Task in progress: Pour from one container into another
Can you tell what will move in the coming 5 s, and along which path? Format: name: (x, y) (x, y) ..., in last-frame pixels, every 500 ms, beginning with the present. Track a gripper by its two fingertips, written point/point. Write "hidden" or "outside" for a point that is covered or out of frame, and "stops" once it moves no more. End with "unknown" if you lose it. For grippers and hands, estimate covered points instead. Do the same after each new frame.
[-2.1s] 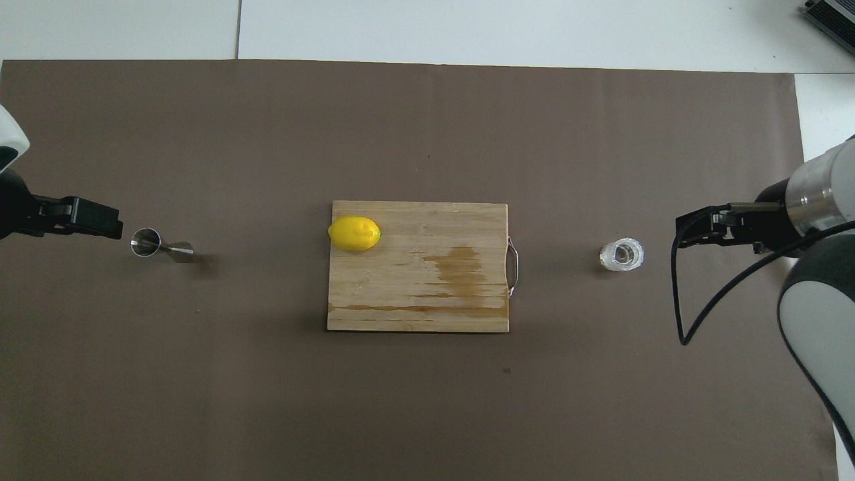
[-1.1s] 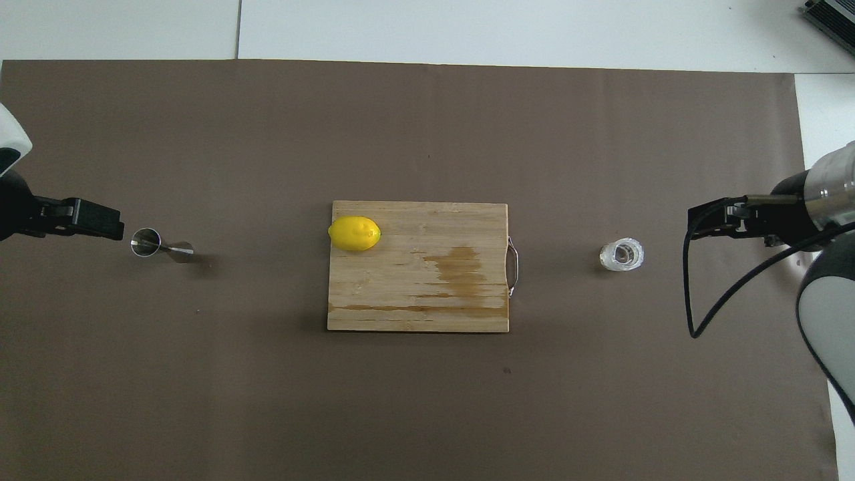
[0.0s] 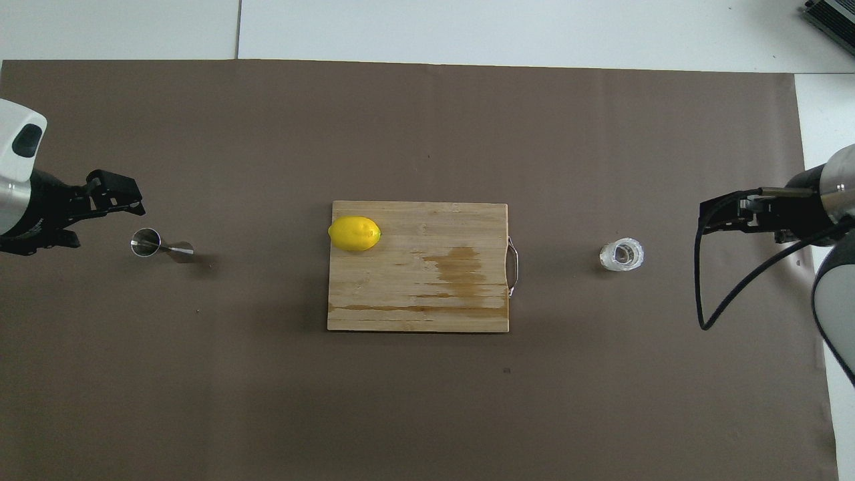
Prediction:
steel jigger: (160, 246) (160, 246) (160, 246) (160, 246) (160, 246) (160, 245) (160, 240) (164, 226) (233, 207) (332, 211) (414, 238)
robot's left gripper: (135, 207)/(74, 238) (137, 207)/(101, 258) (139, 209)/(123, 262) (155, 216)/(141, 267) (155, 213)/(142, 263) (157, 221)/(149, 255) (158, 226)/(152, 250) (159, 210)/(154, 232) (225, 190)/(220, 213) (332, 195)/(331, 219) (415, 229)/(414, 252)

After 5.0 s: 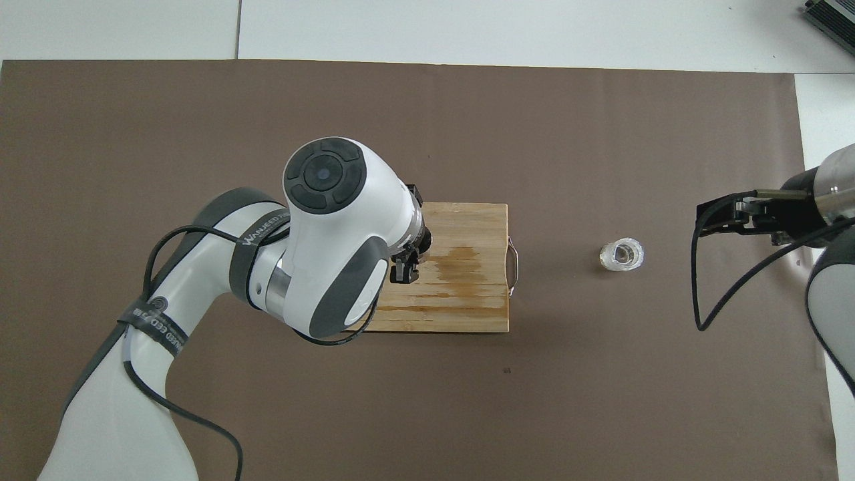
steel jigger: (421, 240) hidden hidden hidden hidden hidden hidden (457, 257) stops
robot's left gripper: (419, 231)/(418, 253) (457, 240)/(456, 261) (461, 245)/(459, 266) (459, 247)/(458, 267) (460, 248)/(459, 268) (459, 233)/(456, 281) (449, 226)/(445, 277) (407, 198)/(394, 254) (335, 166)/(309, 220) (255, 165)/(207, 208) (181, 190)/(114, 207)
robot's right gripper: (773, 236)/(702, 228) (773, 236)/(702, 228) (772, 236)/(701, 228) (772, 236)/(700, 228) (772, 236)/(700, 228) (771, 236)/(700, 229) (770, 236)/(699, 229) (767, 234)/(696, 228) (753, 218)/(685, 226) (724, 214)/(668, 241) (689, 206)/(650, 246)

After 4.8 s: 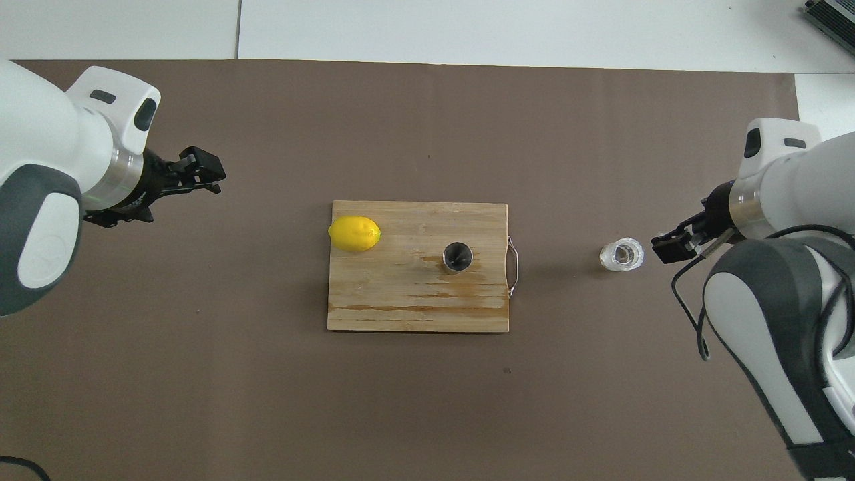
small clear glass: (621, 254) (621, 254) (621, 254) (621, 254) (621, 254) (620, 253) (616, 252) (609, 243) (595, 230) (575, 221) (550, 216)
robot's left gripper: (209, 185)/(147, 212) (148, 204)/(80, 202) (126, 215)/(55, 206) (110, 218)/(37, 211) (113, 221)/(40, 217) stops
robot's right gripper: (704, 205)/(658, 242) (676, 205)/(649, 249) (650, 214)/(639, 262) (633, 226)/(628, 273) (632, 233)/(628, 279) (624, 239)/(622, 276) (619, 245)/(617, 269) (612, 232)/(610, 256) (596, 219)/(593, 244) (579, 210)/(574, 236) (555, 203)/(549, 230)

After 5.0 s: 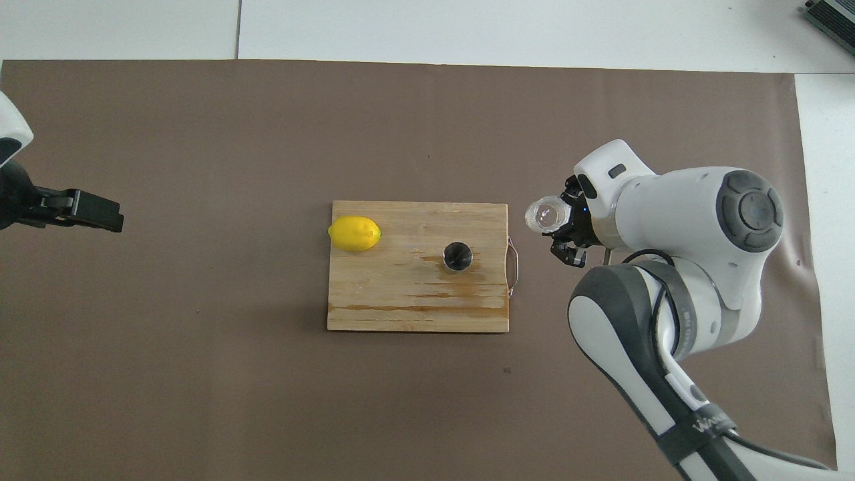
small clear glass: (548, 215) (518, 218) hidden hidden hidden (485, 232) (489, 236) (492, 238) (492, 238) (488, 236) (486, 235)
robot's right gripper: (552, 203)/(546, 230) (516, 208)/(510, 236) (501, 209)/(497, 237) (493, 214)/(492, 242) (495, 209)/(496, 237) (490, 215)/(492, 242) (492, 218)/(496, 245) (493, 220)/(499, 246) (494, 219)/(501, 245) (488, 221)/(494, 246) (486, 216)/(492, 241)

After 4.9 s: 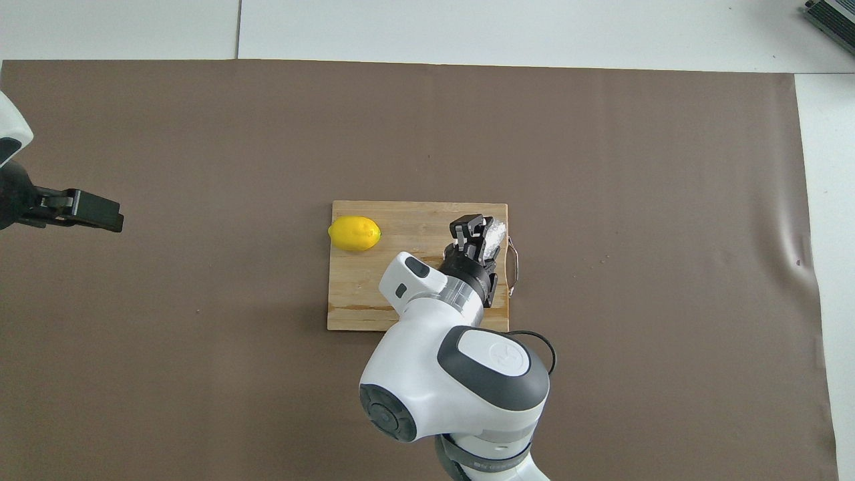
small clear glass: (485, 235) (489, 235) (491, 236) (492, 238) (488, 237) (488, 237) (490, 236) (489, 236) (494, 235) (519, 226) (548, 223)
robot's right gripper: (486, 218)/(492, 243) (490, 215)/(496, 240) (493, 218)/(498, 242) (493, 220)/(499, 244) (487, 218)/(494, 241) (487, 218)/(493, 241) (488, 217)/(494, 240) (495, 217)/(497, 241) (500, 217)/(498, 243) (527, 212)/(523, 238) (557, 208)/(553, 235)

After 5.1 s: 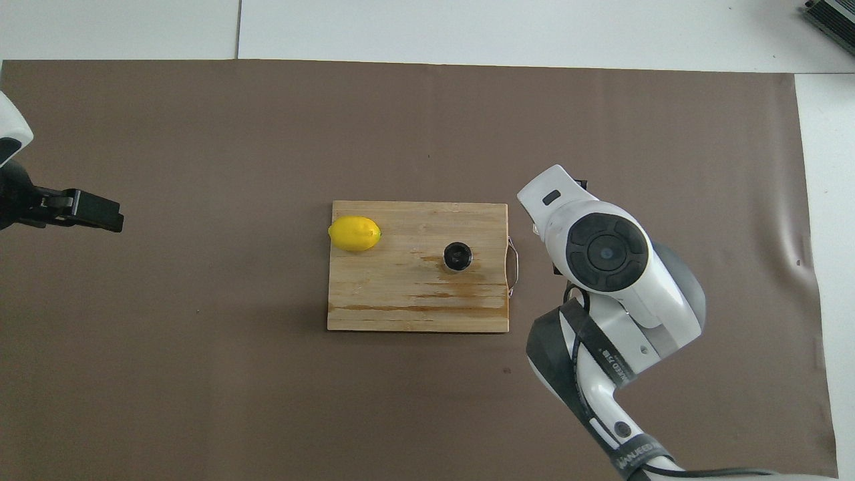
small clear glass: (554, 223) (583, 224) (597, 229) (603, 240) (606, 249) stops
robot's right gripper: (564, 207)/(560, 234) (592, 212)/(587, 238) (602, 218)/(596, 243) (611, 231)/(607, 255) (610, 240)/(606, 263) (615, 229)/(608, 275) (628, 211)/(620, 258) (663, 197)/(644, 246) (730, 181)/(683, 220) (771, 190)/(703, 197) (790, 217)/(719, 209)

